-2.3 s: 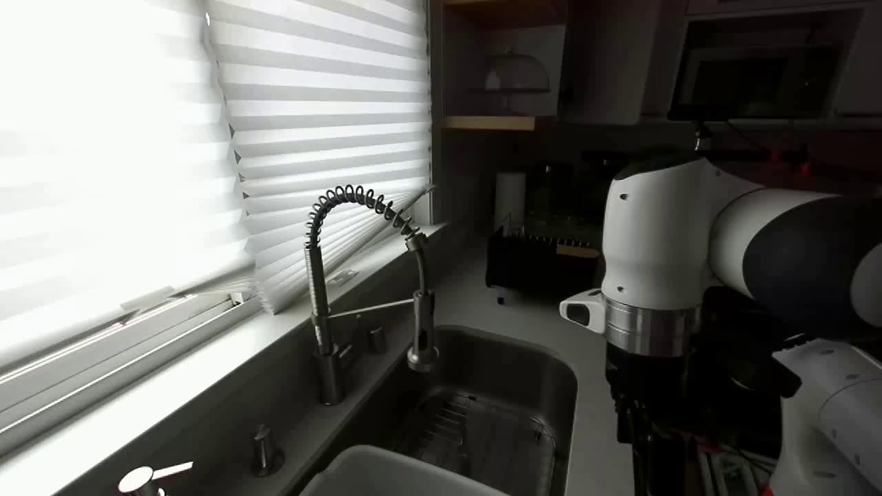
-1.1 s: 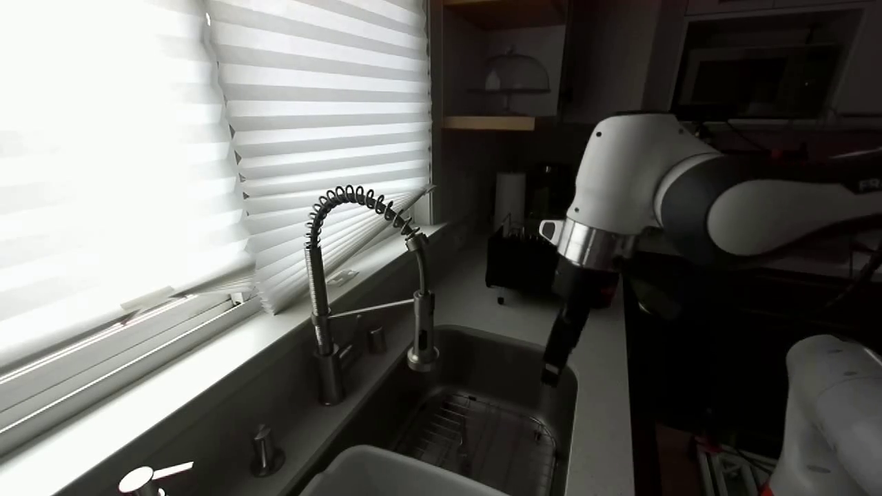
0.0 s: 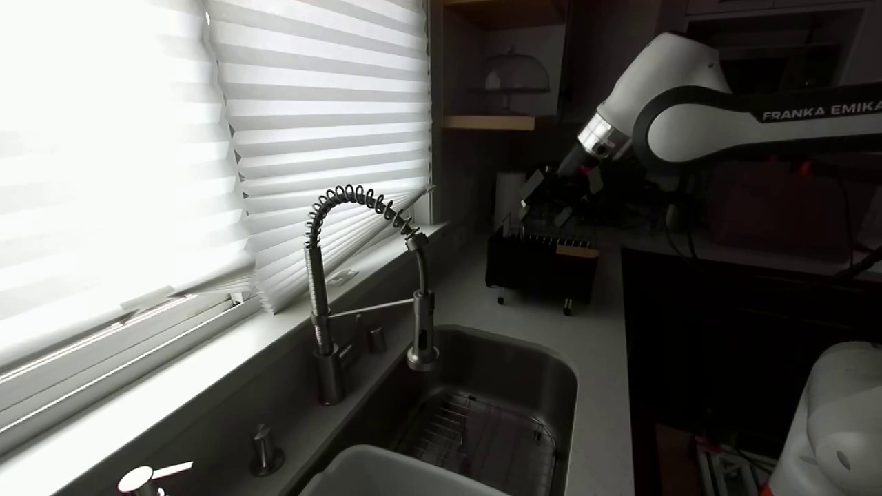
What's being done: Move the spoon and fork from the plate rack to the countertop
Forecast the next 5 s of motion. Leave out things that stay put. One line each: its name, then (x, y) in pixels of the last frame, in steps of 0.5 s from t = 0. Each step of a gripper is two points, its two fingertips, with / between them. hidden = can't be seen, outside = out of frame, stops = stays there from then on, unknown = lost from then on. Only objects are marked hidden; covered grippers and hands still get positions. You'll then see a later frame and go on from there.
gripper: (555, 225)/(520, 220) (555, 225)/(521, 219) (558, 215)/(523, 211) (551, 214)/(519, 215) (540, 214)/(510, 215) (533, 221)/(504, 222) (530, 229)/(502, 230) (524, 234)/(510, 236) (531, 232)/(507, 234) (524, 234)/(511, 236) (516, 234)/(515, 234)

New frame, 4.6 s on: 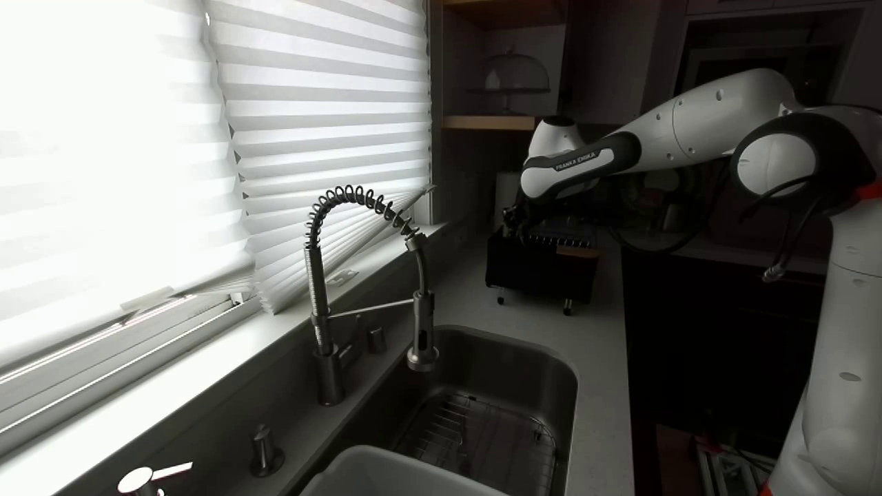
metal spoon: (511, 236) (516, 240) (519, 242) (520, 243) (521, 244) (522, 238) (523, 219) (525, 203) (534, 214) (544, 249) (545, 278)
metal fork: (521, 238) (524, 241) (526, 243) (527, 244) (528, 245) (528, 241) (528, 222) (529, 205) (536, 216) (547, 252) (549, 280)
gripper: (522, 235)/(512, 236) (515, 233)/(515, 233) (517, 231)/(511, 232) (522, 236)/(512, 239) (523, 242)/(519, 243) (523, 238)/(520, 238) (521, 212)/(518, 212) (515, 183)/(512, 183) (523, 194)/(520, 194) (531, 227)/(528, 228) (529, 259)/(526, 260)

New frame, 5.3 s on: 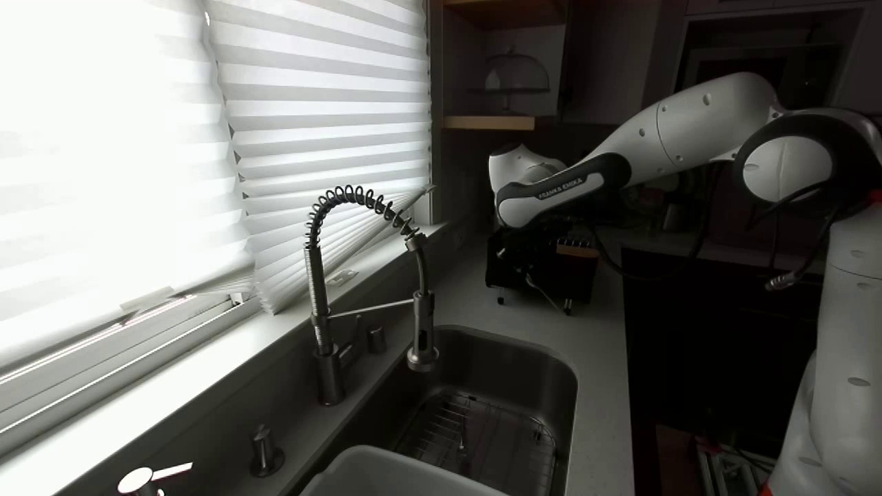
metal spoon: (542, 293) (546, 310) (548, 315) (550, 317) (545, 322) (541, 326) (538, 327) stops
metal fork: (546, 295) (550, 311) (553, 317) (555, 320) (550, 323) stops
gripper: (527, 275)/(524, 276) (529, 294)/(526, 295) (531, 301)/(528, 302) (533, 304)/(530, 305) (529, 307)/(527, 308) (523, 309)/(521, 310) (523, 314)/(520, 314) (524, 312)/(516, 313) (527, 306)/(502, 310) (519, 280)/(488, 283) (534, 238)/(502, 241)

